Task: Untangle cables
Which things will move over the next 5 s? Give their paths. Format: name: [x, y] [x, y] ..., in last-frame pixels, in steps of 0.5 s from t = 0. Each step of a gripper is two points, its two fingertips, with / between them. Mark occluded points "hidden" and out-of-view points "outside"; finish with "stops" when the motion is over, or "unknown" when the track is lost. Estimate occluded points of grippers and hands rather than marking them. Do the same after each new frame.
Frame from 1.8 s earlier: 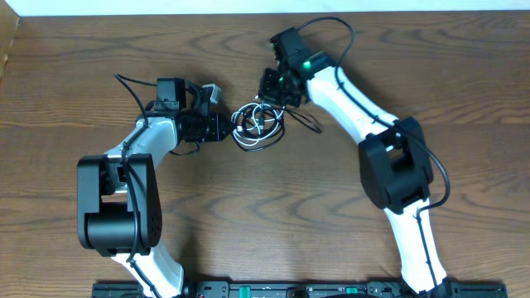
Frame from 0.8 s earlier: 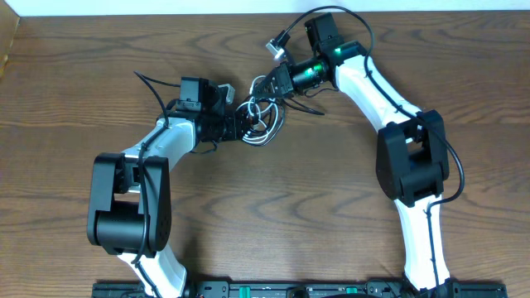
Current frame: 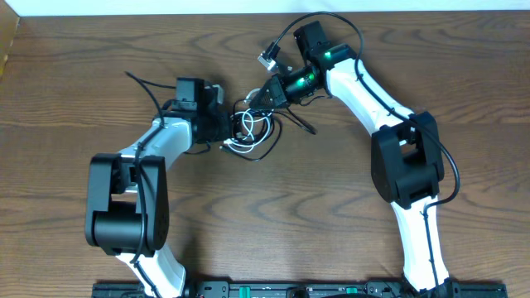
white cable: [248, 128] [246, 127] [246, 135] [234, 137] [229, 137] [229, 137] [232, 136] stops
black cable: [262, 131] [258, 130] [258, 132] [253, 134] stops
robot's left gripper: [228, 126]/[229, 126] [227, 122]/[228, 121] [230, 121]/[231, 121] [198, 132]/[199, 131] [200, 131]/[201, 130] [200, 131]/[203, 129] [196, 131]/[208, 126] [189, 132]/[216, 120] [207, 127]/[208, 127] [208, 127]/[209, 127] [202, 130]/[218, 123]
robot's right gripper: [253, 106]/[253, 106] [275, 105]/[280, 106] [258, 131]/[265, 130] [244, 138]/[252, 135] [244, 126]/[250, 125] [236, 129]/[241, 127] [238, 130]/[238, 130] [223, 83]/[223, 83] [235, 108]/[246, 102] [237, 132]/[248, 128] [245, 121]/[245, 121]

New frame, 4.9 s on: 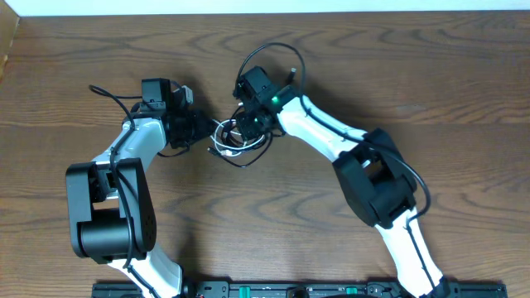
white cable: [235, 137] [234, 124] [232, 111] [231, 102] [229, 101] [227, 87] [231, 113] [212, 149] stops
black cable: [250, 136] [251, 133] [251, 130] [250, 130] [244, 134] [245, 110] [244, 106] [234, 128] stops
robot's left gripper: [203, 129]/[215, 124] [222, 122]/[233, 120] [233, 124]/[234, 124] [225, 46]/[227, 47] [215, 52]/[217, 53] [234, 46]/[235, 46] [206, 152]/[207, 152] [177, 158]/[193, 153] [187, 142]/[196, 139] [205, 129]/[214, 127] [215, 138]/[219, 137]
robot's right gripper: [245, 129]/[245, 129] [244, 102]/[244, 102] [263, 119]/[276, 114] [270, 101]/[289, 95] [255, 95]/[268, 88] [278, 96]/[295, 94] [287, 103]/[309, 99] [263, 113]/[284, 105] [241, 113]/[259, 107] [233, 125]/[248, 121] [239, 127]/[239, 127]

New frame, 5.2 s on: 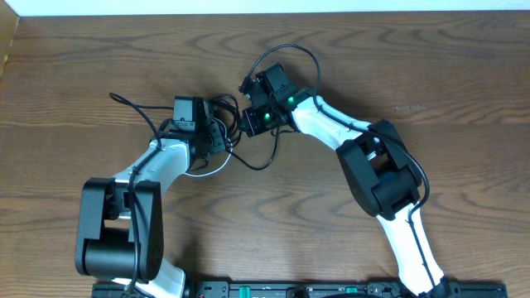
white cable: [212, 151] [213, 153] [213, 153] [213, 153] [214, 151] [212, 147] [210, 142] [207, 138] [211, 151] [206, 162] [207, 159]
robot's left gripper: [216, 139]/[218, 139] [215, 139]/[217, 139] [207, 138]/[219, 134] [204, 125]/[215, 121] [197, 118]/[209, 112] [199, 115]/[208, 111] [202, 101]/[203, 101] [181, 70]/[182, 69] [174, 124]/[176, 123] [181, 160]/[187, 157] [180, 163]/[192, 156]

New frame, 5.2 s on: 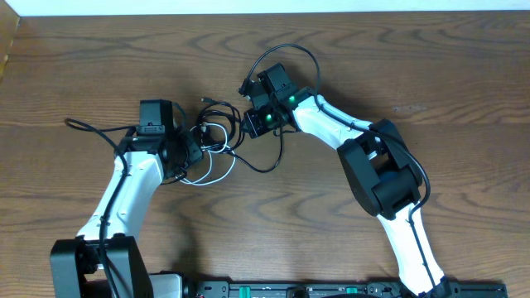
white cable: [208, 157] [206, 158] [208, 159] [210, 158] [214, 154] [214, 147] [210, 142] [227, 122] [280, 117] [319, 112] [313, 116]
black cable: [233, 130] [233, 130] [233, 130] [233, 128] [236, 132] [238, 135] [234, 137] [262, 118] [302, 105] [336, 101] [331, 101]
robot's left gripper: [187, 157]/[199, 150] [196, 144]/[204, 139] [220, 144]/[228, 143] [226, 142]/[227, 142] [220, 107]/[222, 107] [198, 86]/[199, 86] [171, 98]/[173, 98] [141, 88]/[143, 88] [74, 122]/[76, 122] [120, 116]/[121, 115] [219, 110]/[220, 110]
robot's right gripper: [243, 128]/[243, 128] [243, 128]/[243, 128] [243, 128]/[243, 128] [243, 127]/[243, 127] [243, 127]/[243, 127] [243, 127]/[243, 127] [249, 125]/[249, 125] [288, 107]/[288, 107] [327, 98]/[327, 98] [364, 102]/[366, 103] [334, 109]/[337, 109]

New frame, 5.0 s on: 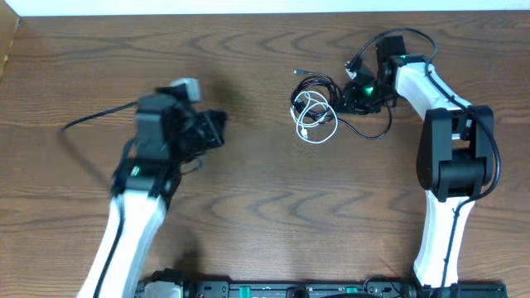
white cable: [313, 116] [300, 119] [289, 125] [288, 126] [291, 125] [292, 119] [288, 103] [265, 87] [232, 88] [207, 91] [157, 117]
black cable: [331, 101] [319, 103] [306, 107] [305, 108] [306, 108] [308, 109] [312, 115] [318, 123] [326, 120] [353, 110] [371, 112]
robot's left gripper: [219, 110]/[220, 110] [272, 142]/[284, 139] [263, 136]/[277, 134] [265, 132]/[279, 130] [272, 123]/[287, 122] [283, 128]/[284, 128] [278, 85]/[280, 85] [221, 62]/[223, 63] [176, 60]/[179, 60] [143, 65]/[145, 65] [40, 129]/[42, 128]
robot's right gripper: [334, 109]/[337, 109] [323, 110]/[324, 111] [302, 115]/[309, 116] [302, 112]/[317, 112] [304, 111]/[321, 110] [304, 111]/[321, 110] [304, 109]/[329, 107] [308, 109]/[341, 106] [338, 106]/[374, 105] [377, 100]/[413, 109] [404, 97]/[437, 112]

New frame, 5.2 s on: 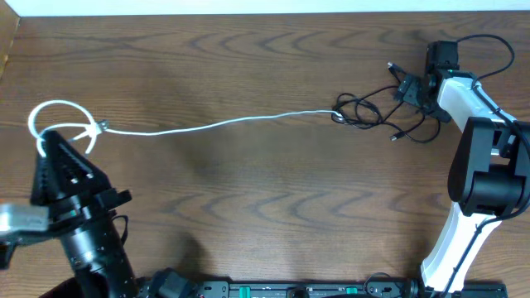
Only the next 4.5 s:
white cable: [137, 127] [147, 129] [139, 139] [140, 138] [209, 105] [231, 125] [241, 136] stops
black cable: [378, 113] [348, 120] [332, 124] [321, 126] [321, 126] [321, 126] [321, 126] [321, 126] [327, 123] [328, 121]
robot's left gripper: [49, 133]/[51, 132] [76, 131]/[78, 130] [84, 131]/[86, 131] [88, 112]/[90, 111] [178, 87]/[180, 86] [201, 113]/[203, 113] [208, 143]/[232, 136] [186, 129]/[212, 118] [162, 129]/[192, 111] [162, 129]/[192, 111]
robot's right gripper: [404, 97]/[437, 112] [372, 108]/[398, 117] [343, 102]/[346, 102] [315, 105]/[319, 105] [321, 103]/[326, 102] [327, 107]/[332, 106] [328, 106]/[338, 105] [289, 106]/[309, 102] [245, 125]/[266, 114] [245, 141]/[245, 141]

